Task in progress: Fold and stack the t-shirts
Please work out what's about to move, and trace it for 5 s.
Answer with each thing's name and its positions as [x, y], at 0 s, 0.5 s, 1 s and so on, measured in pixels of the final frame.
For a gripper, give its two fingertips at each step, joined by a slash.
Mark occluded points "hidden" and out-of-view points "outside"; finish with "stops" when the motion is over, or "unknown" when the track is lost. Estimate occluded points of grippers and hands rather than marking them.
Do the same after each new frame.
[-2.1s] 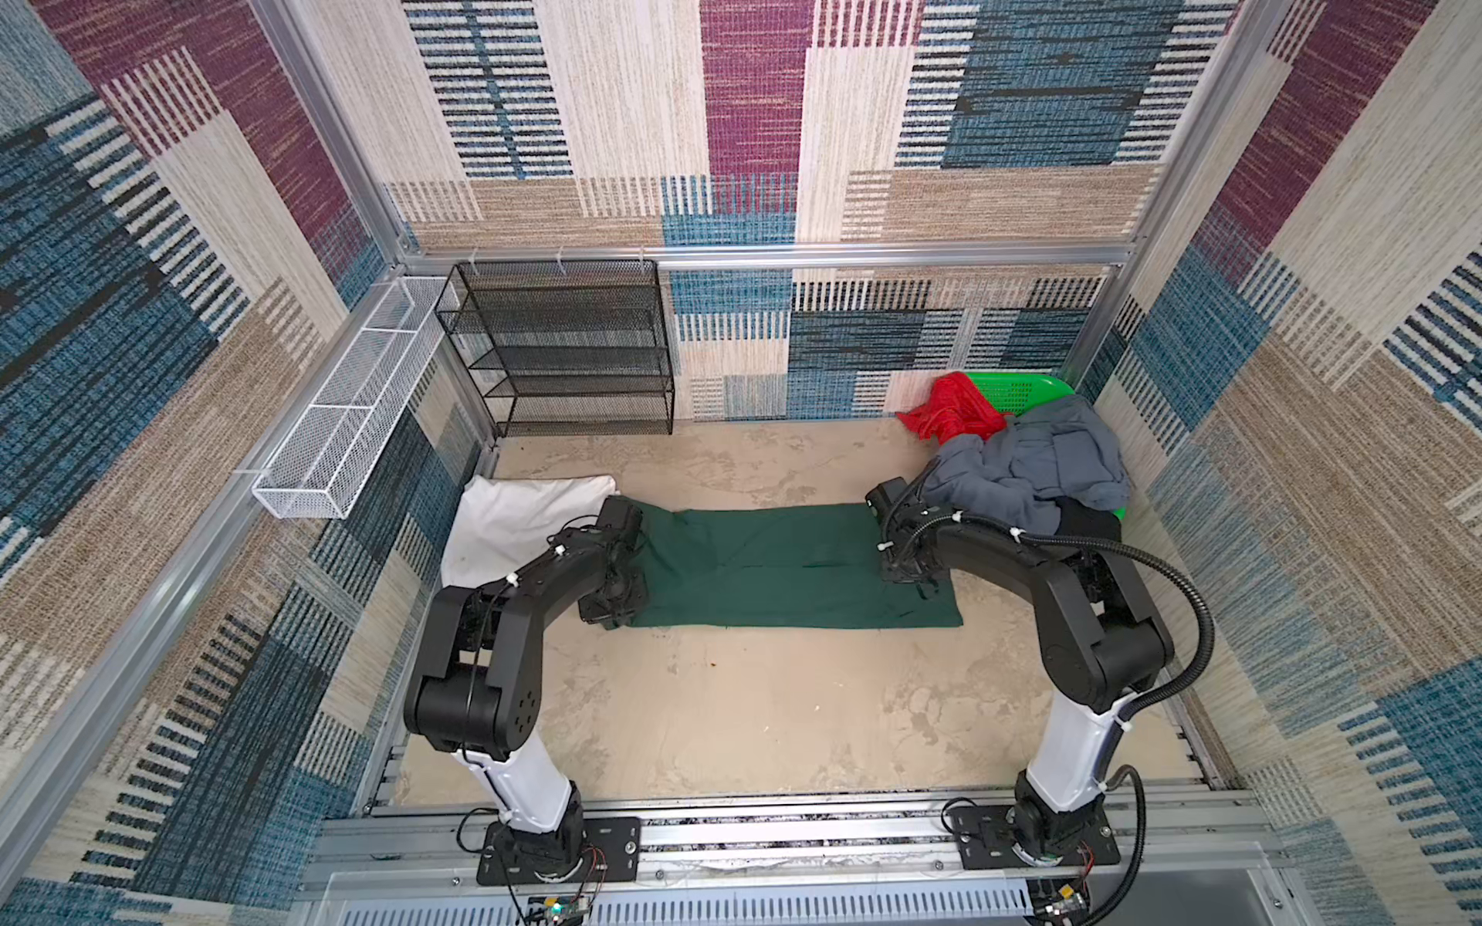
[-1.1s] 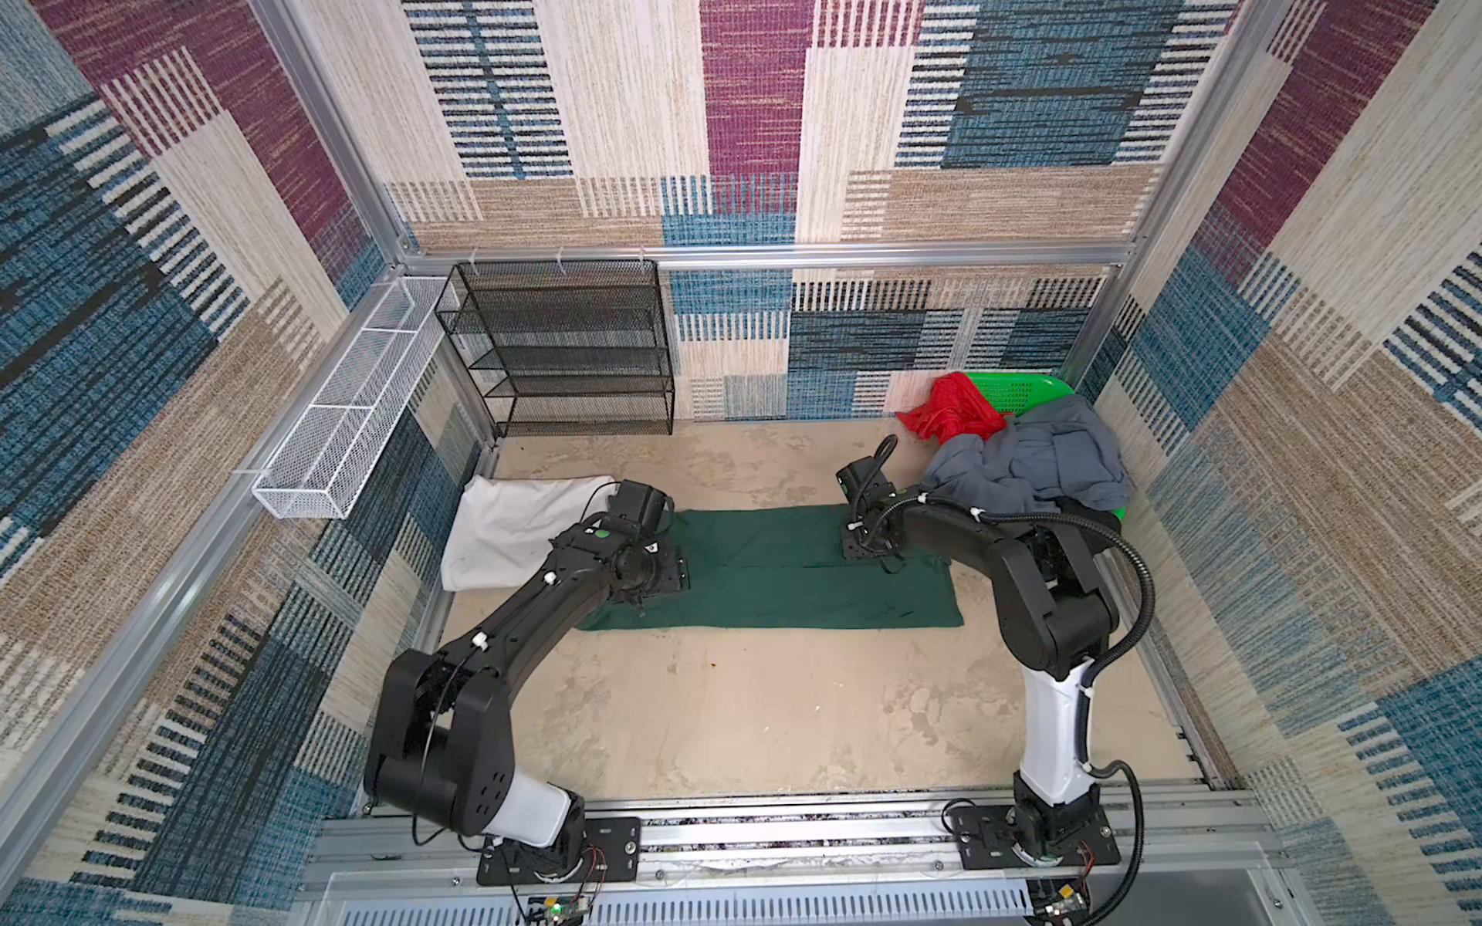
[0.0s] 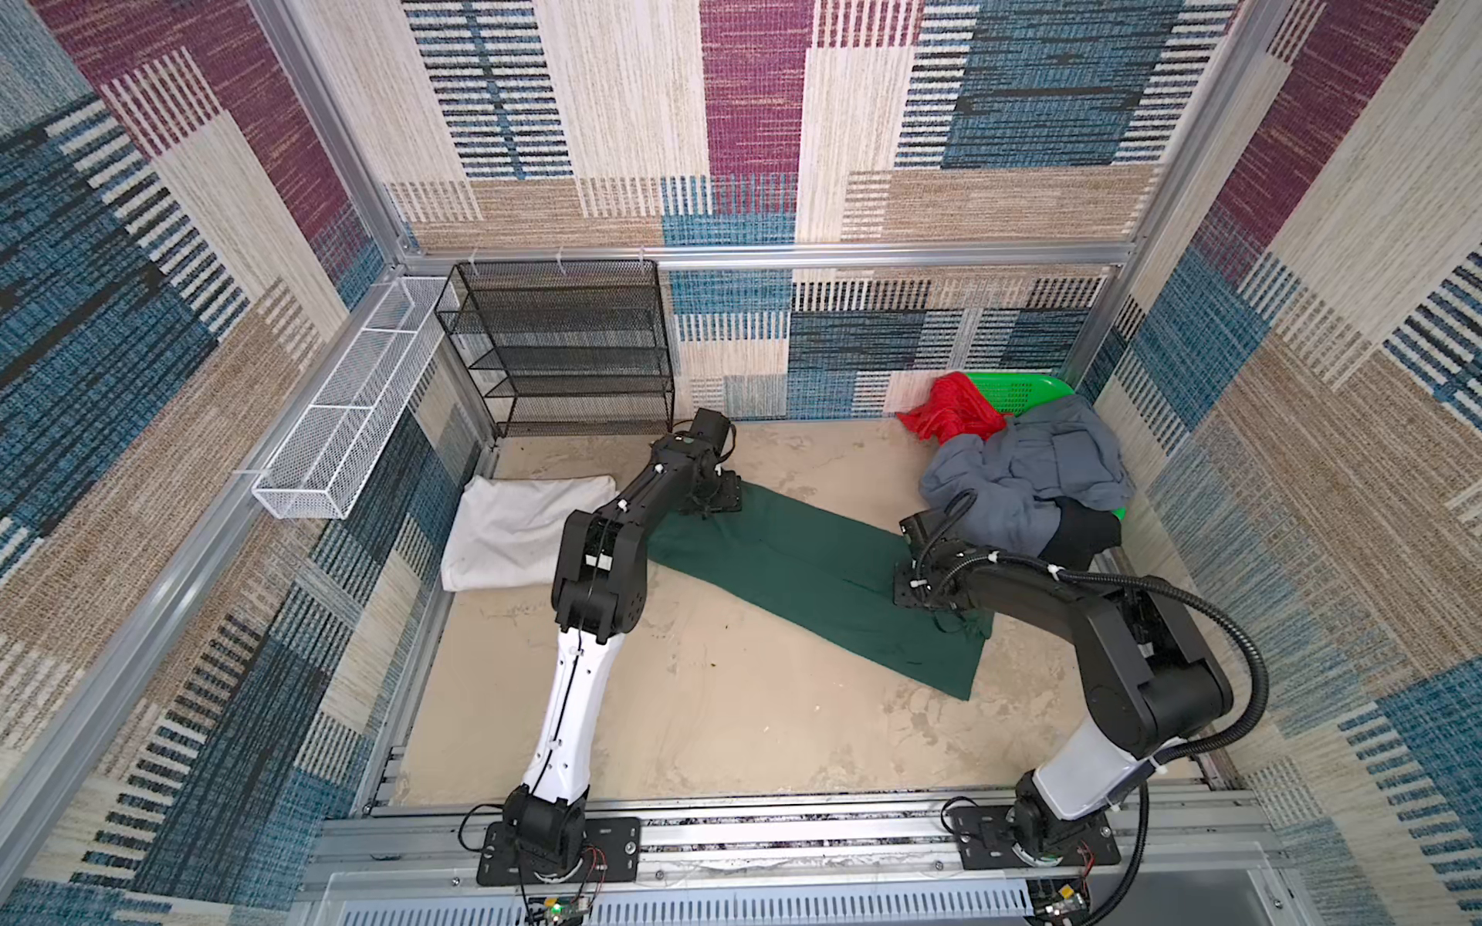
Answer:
dark green t-shirt: [824, 581] [820, 583] [809, 596] [851, 618] [857, 620] [856, 620] [855, 619] [865, 603] [871, 590] stops
left gripper: [739, 505]/[727, 512] [748, 484]/[739, 493] [756, 482]/[747, 491] [808, 482]/[803, 493] [795, 454]/[793, 476] [775, 445]/[774, 474] [760, 473]/[760, 502] [756, 483]/[756, 515] [776, 532]/[774, 566] [815, 620]/[808, 655] [843, 677]/[831, 708]
right gripper: [896, 593]/[903, 604] [898, 616]/[905, 630] [877, 647]/[883, 662] [865, 601]/[866, 627] [848, 528]/[848, 556] [825, 480]/[825, 505] [816, 471]/[818, 491] [848, 460]/[854, 475] [869, 450]/[875, 465] [871, 440]/[870, 464] [895, 478]/[890, 505]

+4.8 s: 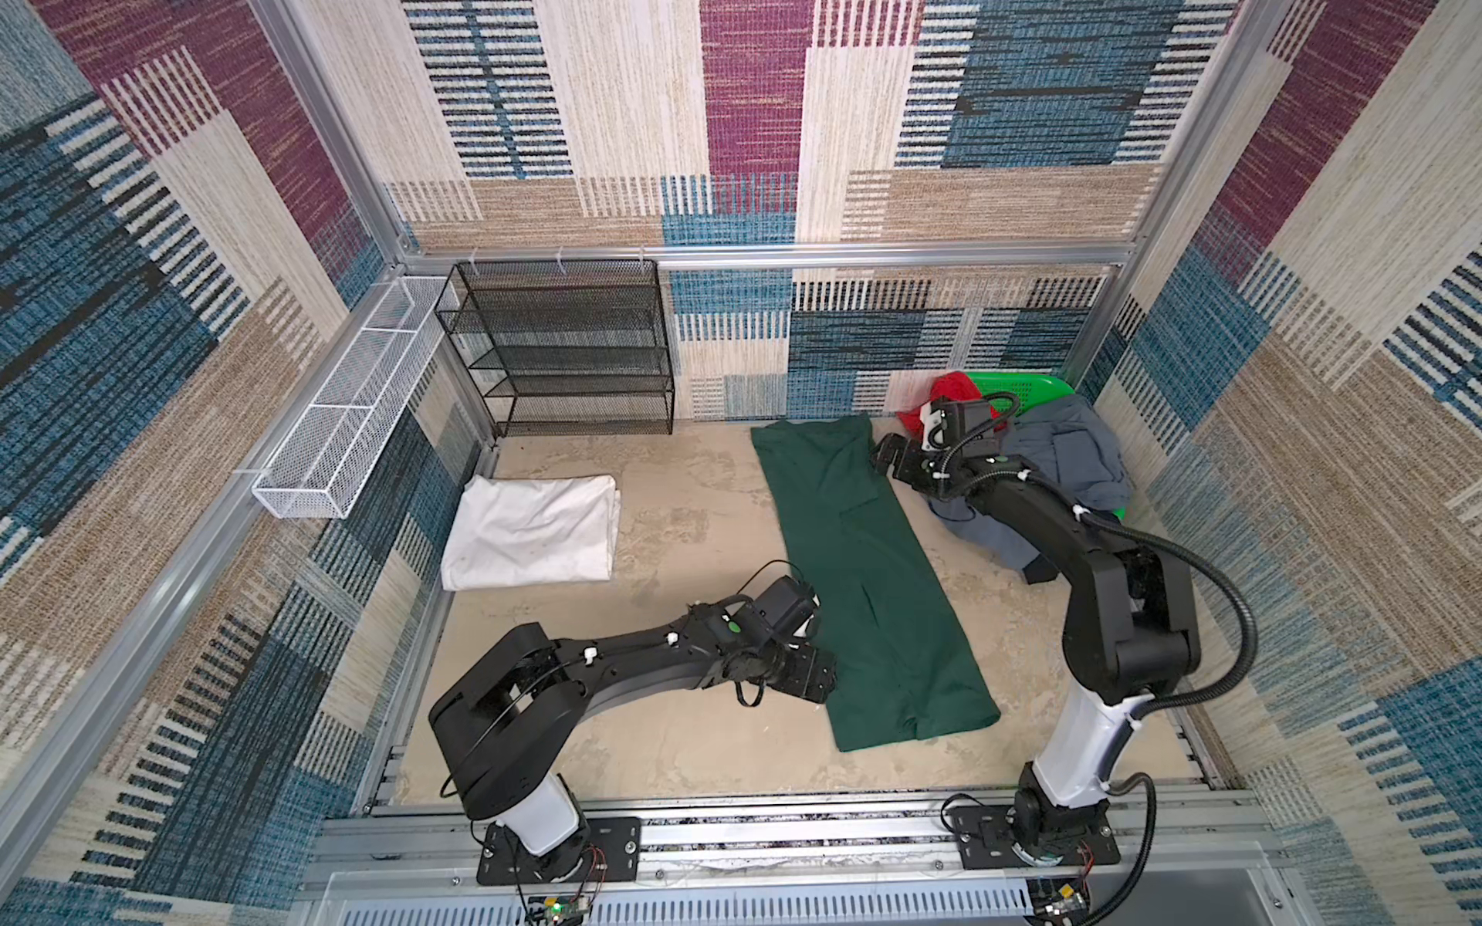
dark green t-shirt: [871, 588] [871, 588] [871, 588] [851, 583] [831, 580] stops
left gripper: [836, 664]/[824, 699] [851, 691]/[839, 717] [852, 698]/[842, 721] [810, 688]/[802, 708] [771, 680]/[764, 698] stops
right gripper: [882, 440]/[878, 468] [910, 521]/[904, 549] [932, 562]/[925, 590] [907, 583]/[901, 608] [878, 610]/[873, 632] [881, 646]/[871, 674] [885, 673]/[872, 699] [898, 701]/[884, 724] [907, 719]/[896, 735] [901, 710]/[894, 722] [893, 683]/[889, 694]

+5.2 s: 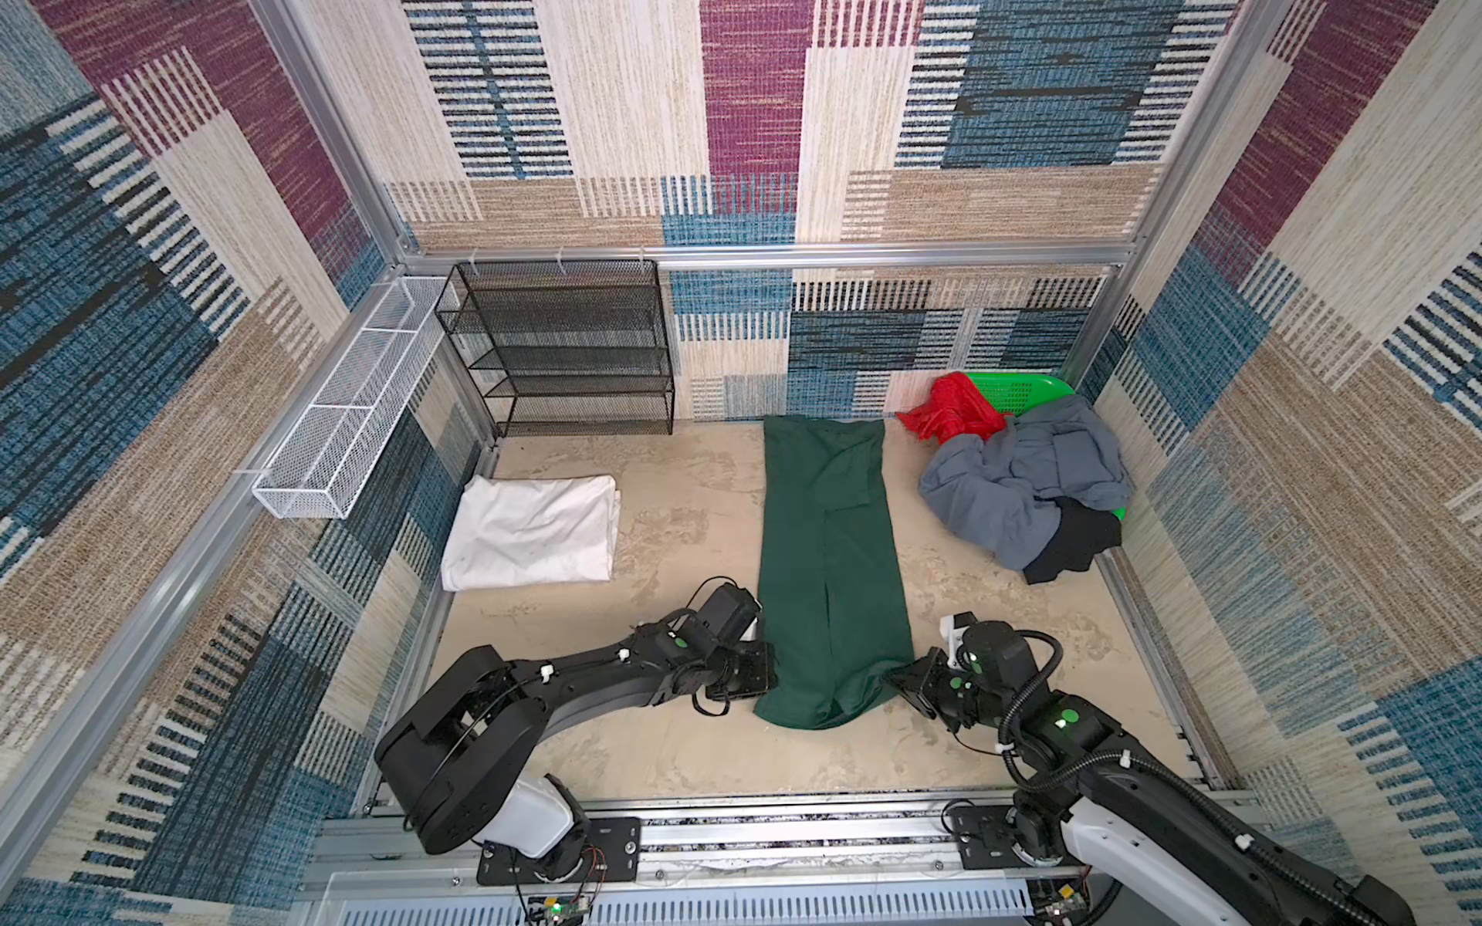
dark green t-shirt: [831, 574] [831, 559] [829, 543] [829, 535] [829, 529] [829, 525] stops
left gripper: [776, 676]/[769, 690] [786, 652]/[780, 666] [776, 616]/[770, 628] [777, 591]/[770, 602] [774, 571]/[767, 581] [775, 555]/[768, 565] [774, 547]/[767, 556] [769, 537]/[762, 549] [782, 502]/[771, 519] [758, 493]/[756, 521] [738, 503]/[740, 534]
right gripper: [892, 671]/[887, 681] [885, 641]/[883, 650] [891, 604]/[889, 614] [887, 569]/[885, 579] [889, 552]/[887, 563] [886, 541]/[884, 553] [883, 531]/[881, 542] [878, 521]/[875, 532] [862, 511]/[854, 532] [816, 543]/[814, 567] [797, 535]/[798, 557]

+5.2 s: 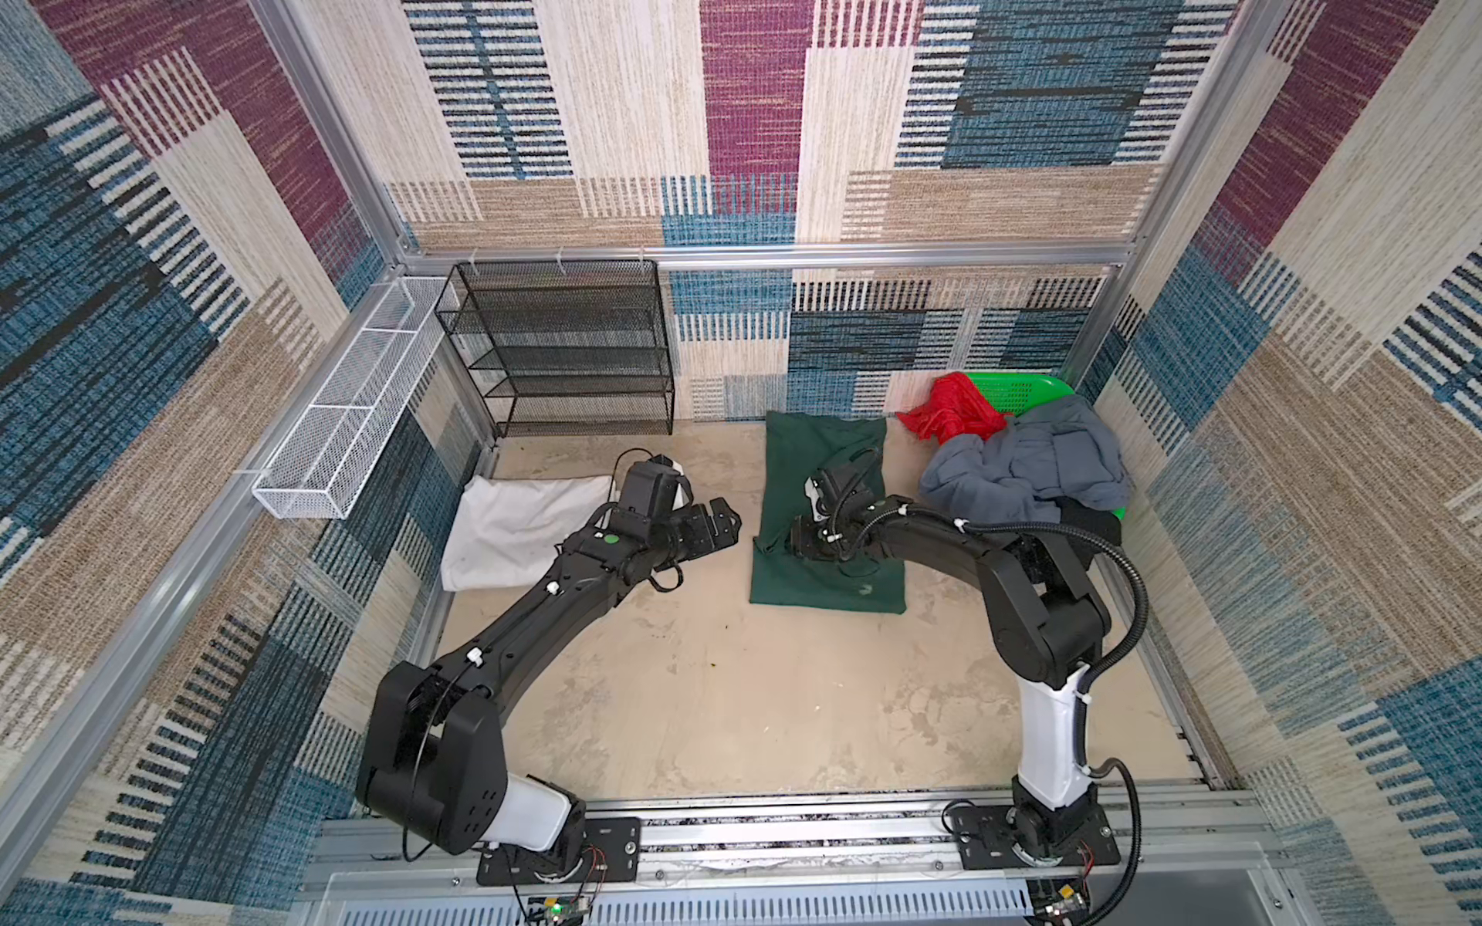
left gripper: [729, 507]/[734, 539] [729, 524]/[734, 557] [742, 550]/[745, 580] [764, 566]/[764, 593] [769, 571]/[769, 593] [770, 573]/[770, 590] [771, 572]/[771, 587] [768, 574]/[768, 587] [762, 580]/[761, 591] [757, 588]/[755, 600] [757, 593]/[755, 605]
right gripper: [790, 532]/[792, 553] [791, 503]/[793, 526] [830, 491]/[829, 517] [890, 528]/[881, 552] [906, 581]/[893, 600] [890, 586]/[878, 597] [891, 583]/[882, 594] [900, 584]/[895, 596] stops

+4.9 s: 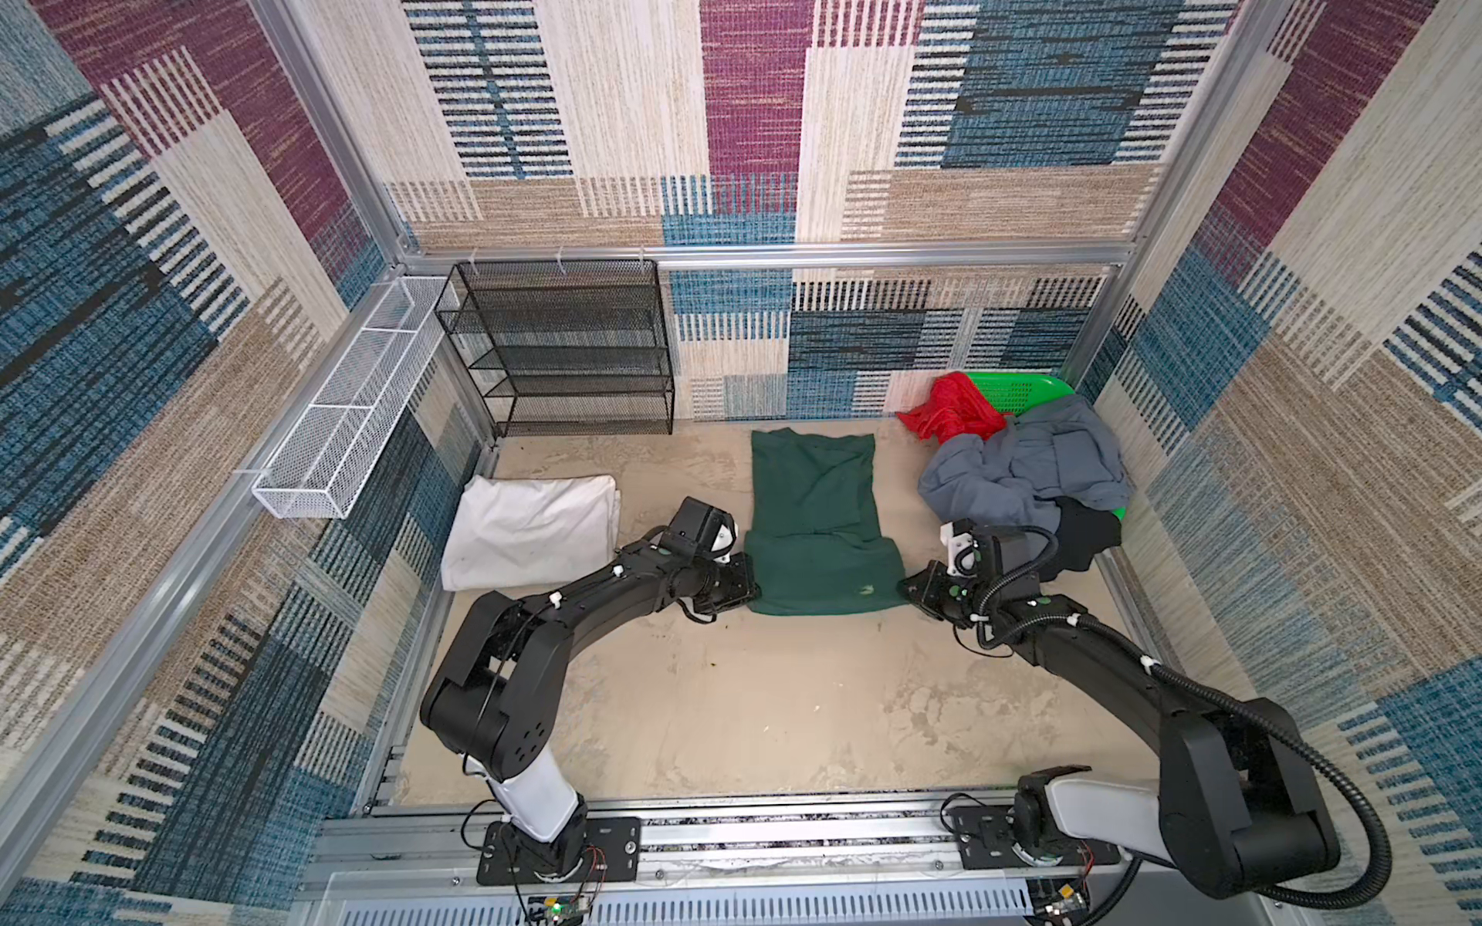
dark green t-shirt: [820, 528] [812, 559] [806, 589] [798, 613] [794, 612] [794, 604] [793, 594] [792, 585] stops
left gripper: [757, 586]/[755, 597] [757, 622]/[755, 634] [751, 659]/[748, 671] [743, 675]/[741, 686] [741, 667]/[738, 678] [739, 655]/[737, 667] [732, 634]/[730, 646] [734, 605]/[731, 616] [745, 568]/[742, 580] [748, 544]/[743, 555] [748, 531]/[742, 540]
right gripper: [903, 581]/[901, 590] [888, 606]/[885, 615] [886, 638]/[884, 648] [884, 646]/[882, 655] [879, 643]/[879, 652] [872, 630]/[872, 639] [864, 609]/[864, 618] [859, 583]/[859, 592] [860, 557]/[860, 566] [861, 540]/[861, 549] [860, 530]/[860, 539]

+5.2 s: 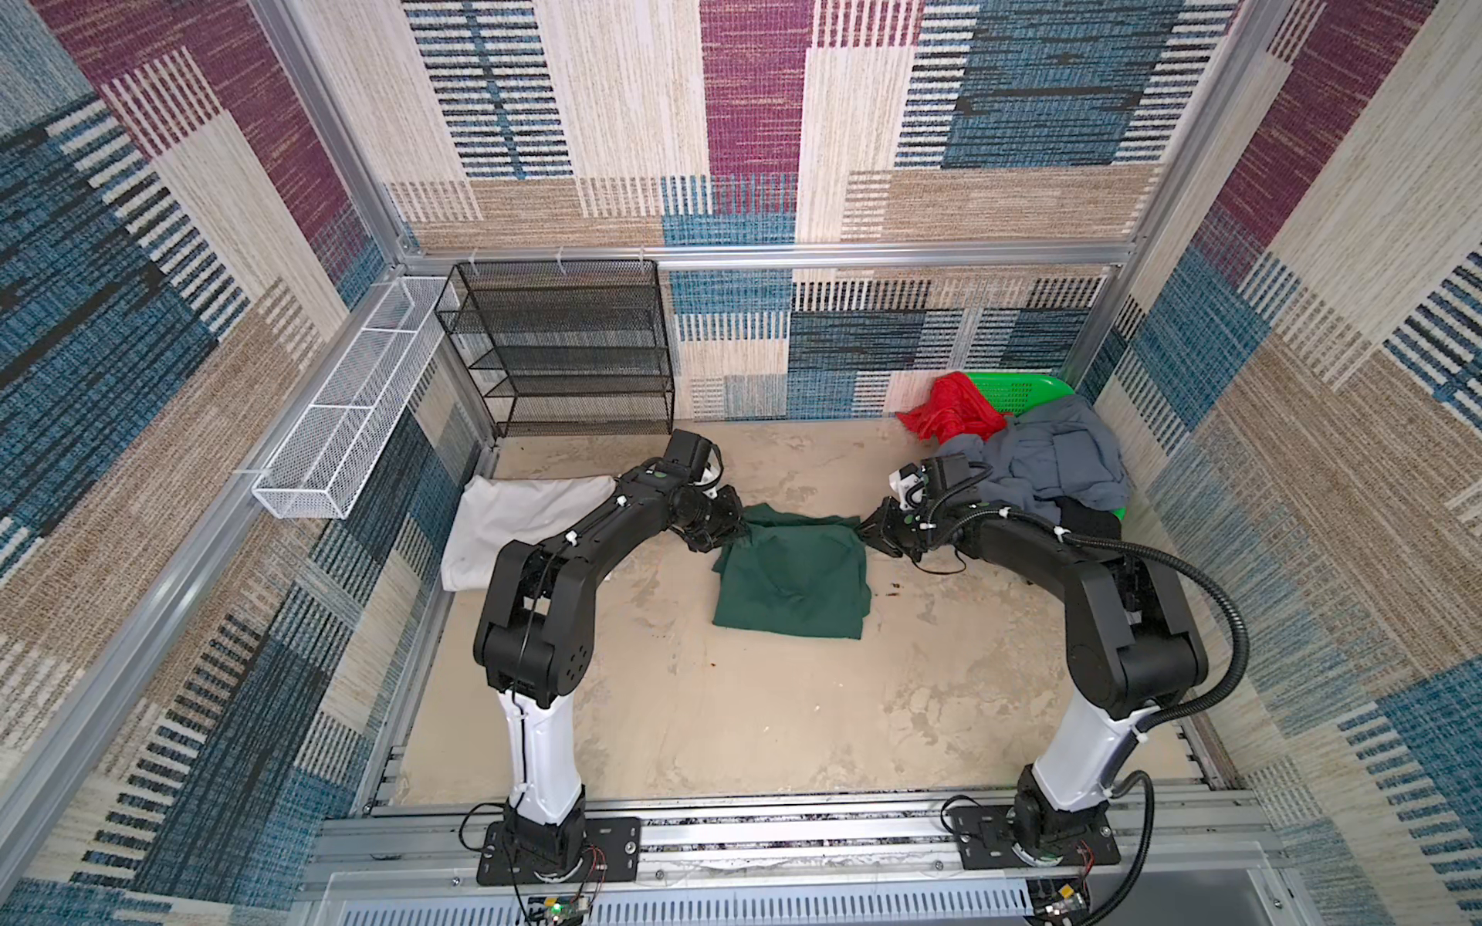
dark green t-shirt: [792, 574] [792, 573] [792, 572] [792, 572] [792, 572] [792, 572] [792, 572] [792, 572] [790, 572] [775, 564] [764, 558]
left gripper: [748, 526]/[741, 535] [748, 505]/[745, 528] [752, 495]/[751, 521] [757, 499]/[754, 519] [755, 493]/[752, 515] [748, 477]/[750, 507] [748, 530]/[747, 555] [749, 543]/[741, 563] [747, 546]/[735, 559] [735, 526]/[723, 537] [727, 512]/[716, 521]

